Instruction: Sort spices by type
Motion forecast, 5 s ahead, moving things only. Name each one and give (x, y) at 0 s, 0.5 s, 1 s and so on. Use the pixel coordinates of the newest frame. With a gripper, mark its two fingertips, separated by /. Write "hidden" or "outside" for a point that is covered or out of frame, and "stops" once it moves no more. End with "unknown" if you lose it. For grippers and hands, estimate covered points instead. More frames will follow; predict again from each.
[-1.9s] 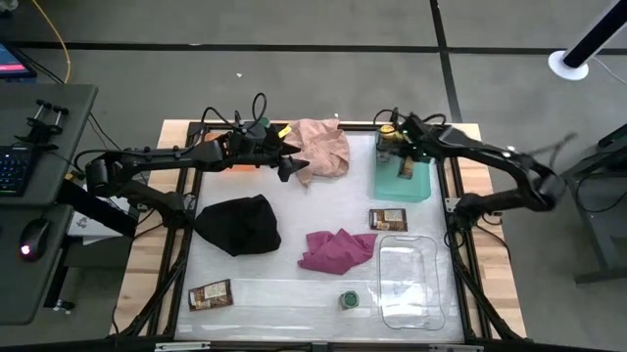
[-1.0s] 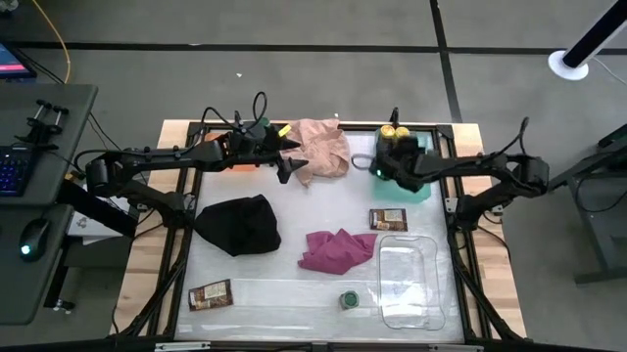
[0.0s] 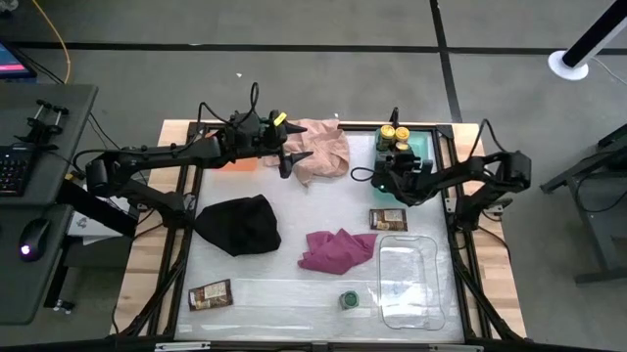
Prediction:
robot's left gripper: (308, 131)/(313, 152) (307, 131)/(313, 152) (307, 131)/(313, 151) (307, 130)/(313, 150) (304, 129)/(313, 143) (298, 145)/(308, 155) (295, 149)/(306, 159) (298, 156)/(306, 166) (269, 221)/(267, 239) (218, 266)/(217, 288) (214, 279)/(213, 301)
robot's right gripper: (395, 149)/(406, 149) (383, 155)/(401, 154) (382, 153)/(400, 149) (388, 144)/(407, 142) (390, 135)/(407, 131) (383, 148)/(398, 141) (389, 153)/(402, 151) (385, 148)/(398, 146) (397, 145)/(409, 143) (404, 172)/(415, 167) (393, 191)/(403, 182)

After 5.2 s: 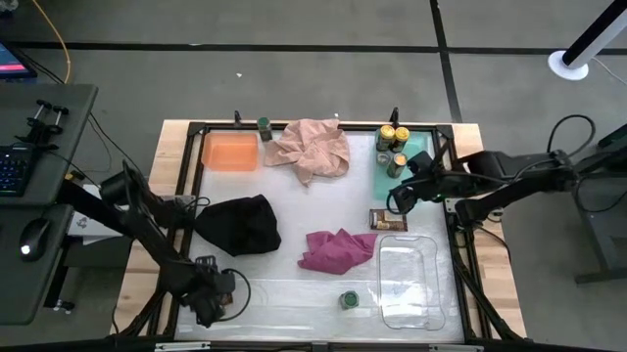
brown spice packet: (211, 295) (229, 271) (252, 241) (249, 141) (238, 147) (237, 150) (236, 154) stops
robot's left gripper: (213, 282)/(214, 304) (218, 288)/(220, 294) (259, 235)/(260, 236) (248, 129)/(248, 129) (241, 142)/(241, 142) (234, 149)/(234, 150) (235, 145)/(236, 157) (255, 136)/(261, 146) (261, 126)/(268, 136) stops
robot's right gripper: (390, 191)/(401, 183) (389, 191)/(400, 183) (389, 186)/(400, 177) (392, 162)/(406, 157) (395, 153)/(410, 150) (398, 151)/(412, 146) (397, 152)/(411, 147) (381, 209)/(392, 205) (371, 217)/(382, 215) (366, 218)/(378, 216) (370, 216)/(376, 215)

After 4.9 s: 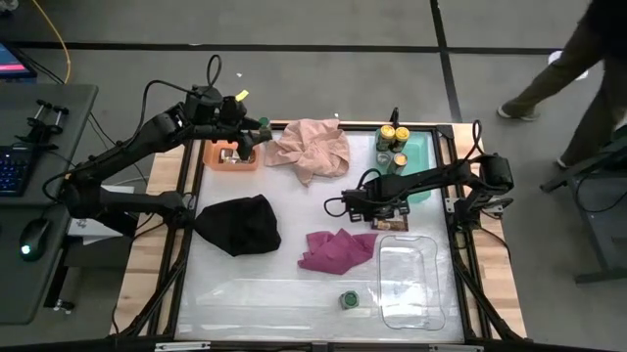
brown spice packet: (388, 219) (388, 219) (388, 219) (380, 219) (360, 206) (340, 193) (317, 176) (293, 156) (251, 148) (241, 151) (239, 152)
robot's left gripper: (261, 125)/(268, 136) (262, 124)/(269, 135) (262, 124)/(269, 135) (263, 123)/(270, 134) (311, 145)/(308, 163) (322, 165)/(316, 184) (327, 178)/(322, 192) (304, 168)/(304, 168) (250, 136)/(250, 136) (230, 148)/(230, 148) (232, 147)/(233, 153)
robot's right gripper: (371, 217)/(378, 216) (370, 216)/(377, 215) (369, 219)/(380, 218) (373, 218)/(374, 218) (337, 181)/(337, 181) (336, 189)/(336, 188) (331, 189)/(331, 189) (333, 169)/(335, 160) (350, 157)/(356, 145) stops

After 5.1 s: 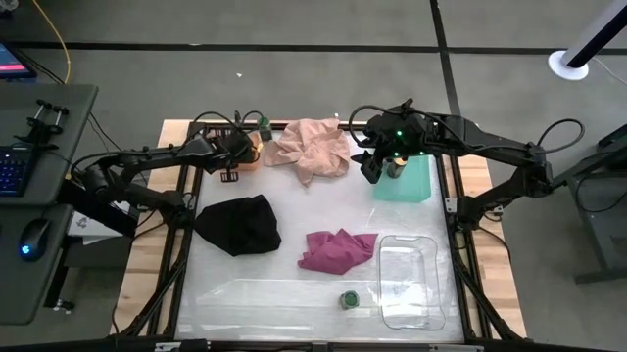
green-capped spice jar: (265, 129) (265, 129) (265, 129) (265, 129) hidden hidden (272, 129) (294, 131) (314, 156) (323, 171) (329, 178)
robot's left gripper: (232, 146)/(233, 154) (238, 130)/(244, 143) (259, 110)/(268, 120) (261, 111)/(265, 124) (261, 117)/(262, 130) (263, 126)/(263, 139) (268, 130)/(268, 138) (292, 110)/(292, 121) (312, 150)/(313, 163) (313, 163)/(313, 175) (323, 172)/(322, 185)
robot's right gripper: (351, 158)/(358, 146) (352, 153)/(358, 141) (351, 150)/(359, 139) (351, 151)/(358, 140) (352, 151)/(359, 140) (352, 151)/(359, 140) (353, 152)/(360, 141) (339, 159)/(346, 148) (331, 183)/(332, 166) (332, 190)/(334, 164) (322, 190)/(325, 164)

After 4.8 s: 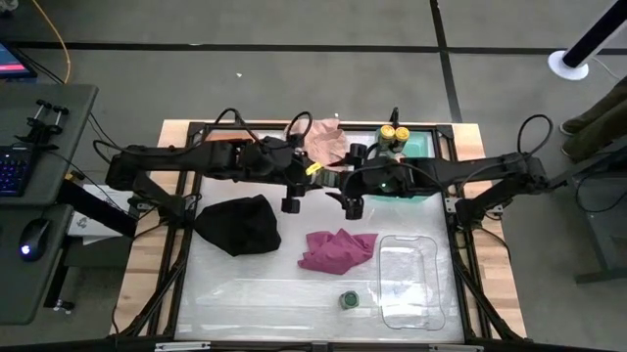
green-capped spice jar: (327, 178) (330, 179) (334, 180) (342, 175) (369, 197) (378, 233) (393, 254) (400, 253) (397, 258) (394, 258) (390, 257)
robot's left gripper: (322, 168)/(321, 181) (327, 172)/(326, 185) (328, 173)/(327, 186) (328, 169)/(326, 186) (308, 175)/(308, 195) (315, 182)/(318, 201) (362, 213)/(359, 234) (383, 241)/(378, 258) (381, 250)/(381, 250) stops
robot's right gripper: (326, 192)/(328, 167) (325, 190)/(328, 166) (330, 190)/(333, 168) (333, 186)/(336, 172) (377, 201)/(382, 189) (366, 256)/(370, 246) (387, 269)/(391, 258) (396, 268)/(400, 256) (394, 273)/(397, 261) (394, 272)/(397, 261) (388, 269)/(390, 257)

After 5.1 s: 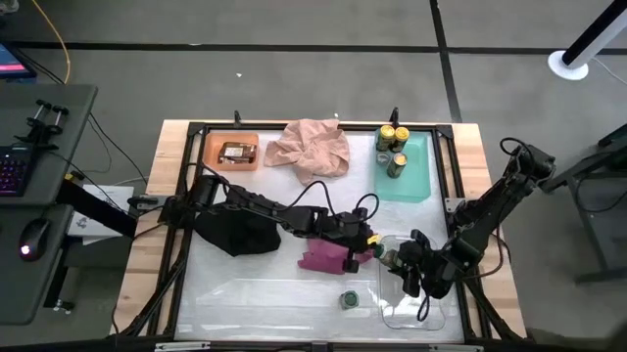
green-capped spice jar: (389, 257) (387, 254) (386, 252) (388, 251) (390, 250) (392, 248) (389, 246) (386, 241) stops
robot's left gripper: (378, 246)/(378, 246) (379, 247)/(379, 247) (373, 248)/(373, 248) (372, 249)/(372, 249) (369, 247)/(369, 247) (337, 217)/(337, 217) (312, 211)/(312, 211) (313, 214)/(313, 214) (297, 202)/(297, 202) (292, 218)/(292, 218) (291, 227)/(291, 227)
robot's right gripper: (388, 270)/(390, 258) (389, 267)/(390, 254) (390, 265)/(392, 251) (386, 256)/(390, 241) (396, 262)/(398, 243) (405, 263)/(406, 257) (398, 253)/(398, 252) (396, 242)/(396, 242) (379, 259)/(379, 258) (346, 296)/(343, 272) (345, 317)/(340, 289)

